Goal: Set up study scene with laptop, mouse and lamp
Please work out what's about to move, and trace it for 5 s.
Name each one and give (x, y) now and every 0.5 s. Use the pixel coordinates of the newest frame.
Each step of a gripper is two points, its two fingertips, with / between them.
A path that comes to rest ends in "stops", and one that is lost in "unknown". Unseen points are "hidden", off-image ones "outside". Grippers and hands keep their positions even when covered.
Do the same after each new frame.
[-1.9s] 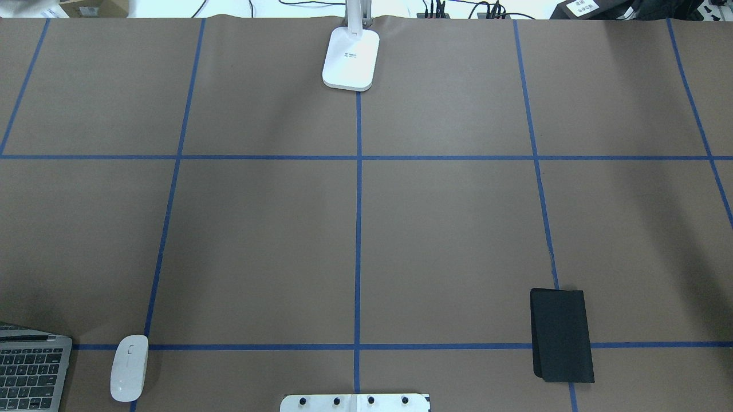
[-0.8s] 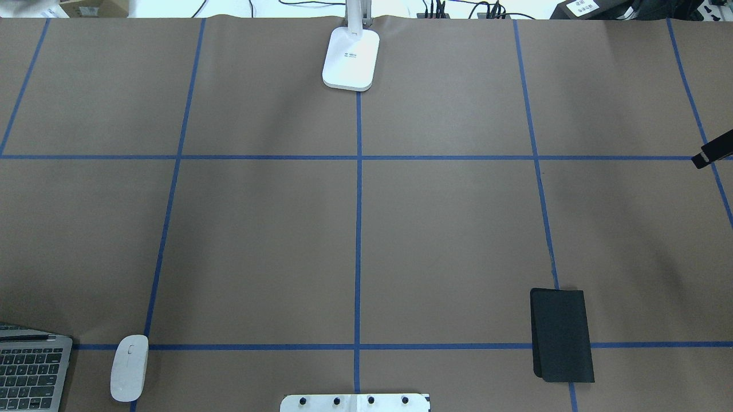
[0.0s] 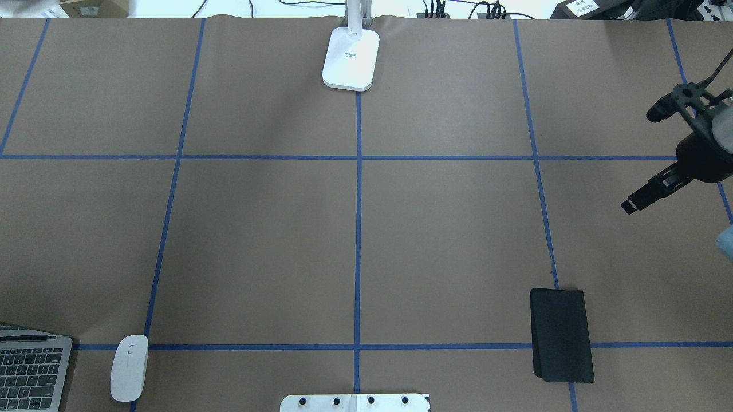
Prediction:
robot's right gripper: (628, 207)/(661, 186) (595, 239)/(624, 215) (589, 245)/(621, 225) stops

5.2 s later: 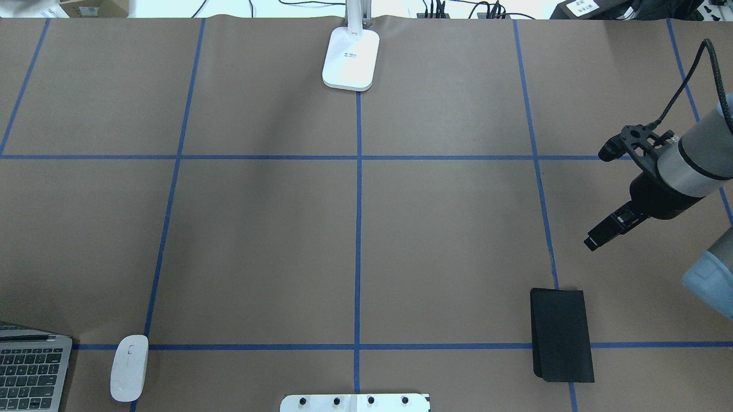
grey open laptop: (23, 370) (21, 372) (20, 374) (19, 374) (19, 374) (19, 374) (17, 369) (17, 357) (20, 339) (34, 293) (57, 229)

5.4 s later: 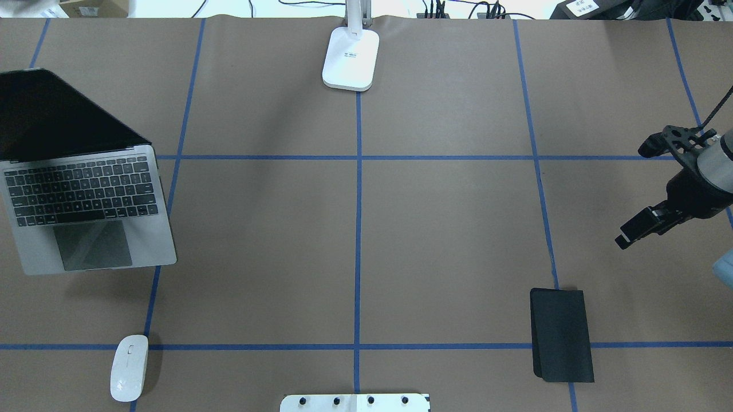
grey open laptop: (76, 175) (139, 175) (196, 145) (232, 139) (245, 142) (253, 135) (260, 145) (258, 146) (258, 146) (268, 151) (268, 147)
robot's left gripper: outside (103, 99)/(102, 101) (163, 63)/(163, 66) (210, 50)/(210, 53) (233, 62)/(233, 64) (242, 55)/(242, 57) (259, 68)/(259, 70) (257, 70)/(257, 72) (262, 72)/(261, 74) (278, 81)/(278, 83) (277, 85)/(277, 89)
robot's right gripper: (620, 244)/(655, 230) (626, 248)/(661, 237) (629, 253)/(664, 242) (629, 252)/(664, 242) (631, 250)/(665, 241) (632, 249)/(666, 240) (633, 249)/(667, 240) (633, 249)/(668, 240) stops

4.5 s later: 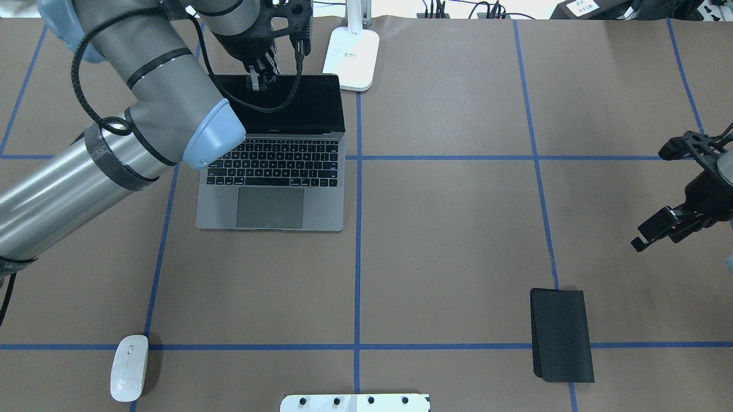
robot's left gripper: (278, 80)/(277, 83) (277, 85)/(277, 89) (272, 66)/(271, 96) (223, 74)/(228, 110) (155, 103)/(182, 141) (113, 127)/(154, 160) (89, 139)/(130, 170) (90, 141)/(128, 173) (89, 143)/(125, 176) stops
robot's right gripper: (636, 247)/(671, 239) (638, 245)/(672, 238) (638, 243)/(673, 236) (635, 245)/(670, 238) (597, 254)/(629, 249) (555, 260)/(590, 256) (562, 278)/(596, 274) (577, 302)/(611, 298) (567, 307)/(602, 304) (563, 306)/(597, 303) (566, 313)/(588, 311)

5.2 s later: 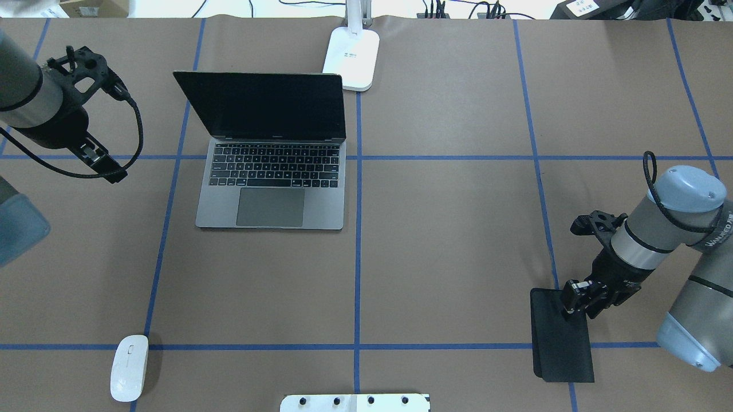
black mouse pad: (561, 335) (561, 335) (561, 335) (560, 333) (560, 311) (558, 270) (528, 205) (489, 161) (469, 140) (473, 139) (463, 163)
robot's left gripper: (87, 142)/(121, 176) (86, 142)/(121, 176) (86, 142)/(121, 176) (87, 142)/(121, 176) (83, 139)/(118, 173) (63, 153)/(103, 180) (41, 183)/(90, 189) (30, 231)/(79, 224) (52, 270)/(101, 261) (77, 303)/(124, 299) (87, 320)/(134, 320)
robot's right gripper: (566, 315)/(588, 313) (568, 318)/(590, 315) (573, 318)/(585, 317) (577, 314)/(580, 314) (580, 295)/(581, 295) (569, 251)/(570, 251) (537, 185)/(539, 184) (489, 132)/(491, 132) (467, 113)/(469, 113) (473, 110)/(475, 110) (471, 115)/(487, 110)

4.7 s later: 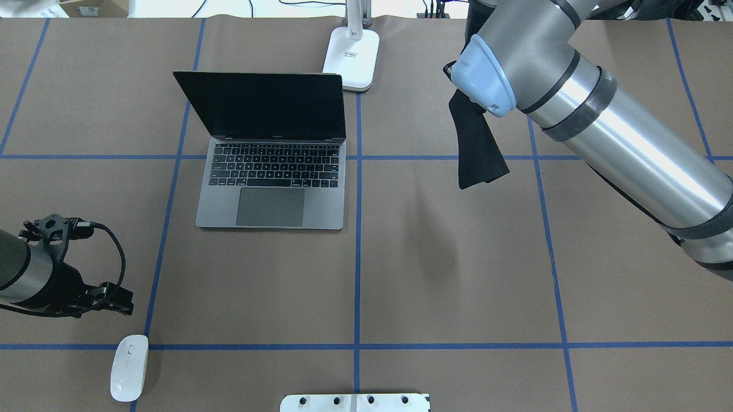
black mouse pad: (478, 141) (449, 184) stops
white computer mouse: (129, 367) (129, 367) (129, 367) (129, 367) (129, 367) (129, 367) (135, 369) (138, 370) (141, 369) (166, 342) (210, 289)
robot's left gripper: (83, 312)/(130, 310) (91, 329)/(138, 329) (96, 346)/(143, 347) (105, 350)/(151, 352) (109, 352)/(152, 353) (114, 358)/(151, 358) (122, 365)/(157, 365) (126, 367)/(156, 367) (130, 366)/(160, 367) (148, 341)/(177, 341) (206, 282)/(235, 281)
robot's right gripper: (476, 112)/(479, 111) (463, 116)/(496, 106) (460, 117)/(505, 101) (462, 117)/(506, 100) (463, 116)/(507, 98) (462, 115)/(506, 97) (463, 116)/(507, 97) (464, 117)/(508, 99) (465, 118)/(509, 99) (483, 114)/(528, 94) (518, 105)/(565, 87)

